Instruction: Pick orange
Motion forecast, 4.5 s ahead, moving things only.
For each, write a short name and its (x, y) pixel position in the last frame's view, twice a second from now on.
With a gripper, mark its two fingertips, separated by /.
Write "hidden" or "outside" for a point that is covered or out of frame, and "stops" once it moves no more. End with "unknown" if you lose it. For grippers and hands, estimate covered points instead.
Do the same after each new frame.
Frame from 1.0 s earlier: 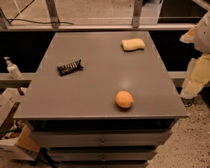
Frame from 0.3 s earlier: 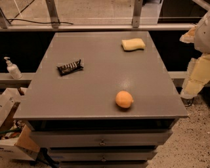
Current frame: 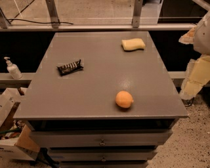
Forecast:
orange: (124, 99) (124, 99) (124, 99) (124, 99) (124, 99) (124, 99) (124, 99) (124, 99) (123, 97) (123, 95)
robot gripper: (179, 40)/(183, 97) (162, 56)/(167, 110) (145, 69)/(149, 121) (136, 73)/(140, 125) (134, 72)/(137, 123) (130, 71)/(132, 120) (127, 73)/(128, 118) (125, 76)/(124, 116) (120, 85)/(119, 107) (120, 85)/(119, 103)

